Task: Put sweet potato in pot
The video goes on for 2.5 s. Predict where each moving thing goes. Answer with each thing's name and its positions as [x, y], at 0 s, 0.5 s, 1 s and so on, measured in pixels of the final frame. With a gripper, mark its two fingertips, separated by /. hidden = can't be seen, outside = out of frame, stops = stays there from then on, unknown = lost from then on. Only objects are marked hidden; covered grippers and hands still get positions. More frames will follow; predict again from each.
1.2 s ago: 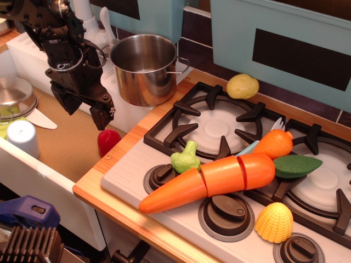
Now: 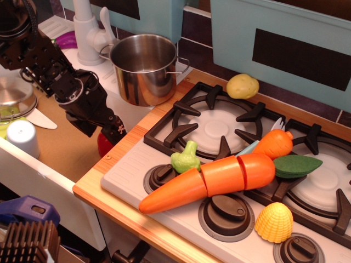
red toy sweet potato: [110, 145] [111, 145] [112, 146] [101, 141] [97, 109] [110, 68]
black robot gripper: [90, 136]/[121, 146] [96, 143]/[120, 148] [102, 145]/[121, 148] [89, 141]/[112, 147] [83, 109]/[109, 119] [96, 66]/[123, 80]

